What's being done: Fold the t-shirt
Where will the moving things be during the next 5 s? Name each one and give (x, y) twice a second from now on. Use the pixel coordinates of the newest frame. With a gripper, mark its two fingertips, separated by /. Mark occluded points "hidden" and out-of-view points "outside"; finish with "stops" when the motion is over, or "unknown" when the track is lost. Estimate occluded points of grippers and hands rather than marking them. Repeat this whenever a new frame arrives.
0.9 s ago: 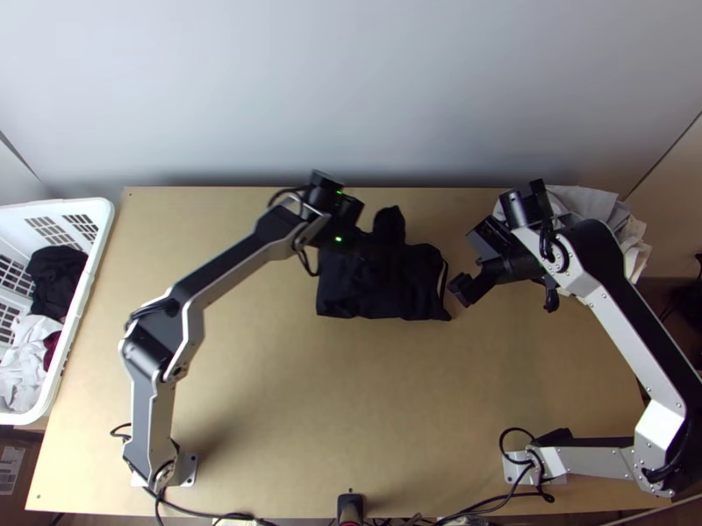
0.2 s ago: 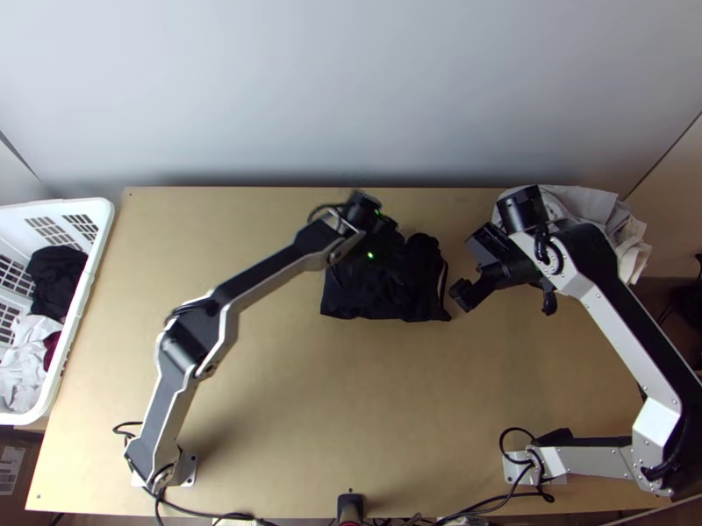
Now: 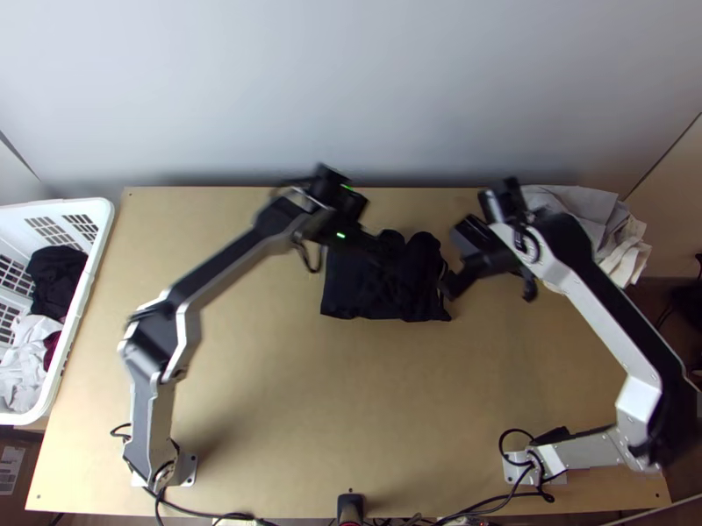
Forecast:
black t-shirt: (385, 279) (385, 281) (387, 281) (388, 281) (388, 281) (395, 275) (411, 261) (470, 236) (594, 195) (662, 182) (612, 199)
robot's left gripper: (371, 245)/(396, 257) (304, 259)/(331, 270) (297, 268)/(324, 280) (283, 273)/(310, 284) (270, 275)/(297, 285) (266, 275)/(294, 284) (243, 277)/(272, 284) (219, 294)/(248, 297) (205, 319)/(236, 321) (203, 331)/(233, 333) (186, 336)/(217, 337)
robot's right gripper: (429, 285)/(458, 257) (370, 289)/(394, 263) (429, 315)/(455, 291) (386, 307)/(407, 273) (371, 314)/(386, 279) (379, 304)/(384, 295) (392, 274)/(395, 270) (450, 208)/(454, 205) (619, 141)/(625, 141) (699, 164)/outside (597, 174)/(602, 174)

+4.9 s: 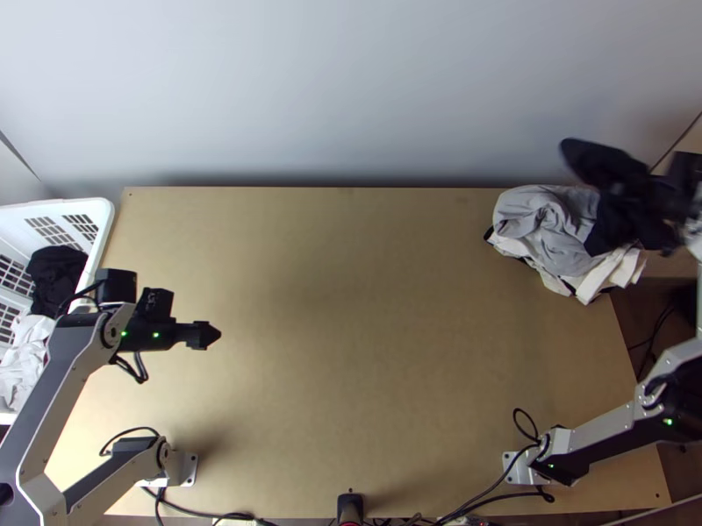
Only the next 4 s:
black t-shirt: (623, 196) (569, 210) (571, 209) (567, 215) (565, 219) (567, 219) (569, 218) stops
robot's left gripper: (190, 335)/(221, 337) (183, 339)/(214, 340) (192, 339)/(222, 339) (195, 340)/(225, 340) (193, 350)/(224, 350) (170, 322)/(205, 322) (116, 296)/(163, 297) (82, 322)/(134, 316) (115, 336)/(157, 328)
robot's right gripper: (618, 173)/(623, 173) (544, 206)/(563, 207) (557, 191)/(597, 193) (546, 174)/(583, 177) (520, 239)/(554, 240) (549, 183)/(591, 183) (494, 227)/(537, 218) (490, 300)/(535, 288) (493, 327)/(537, 318)

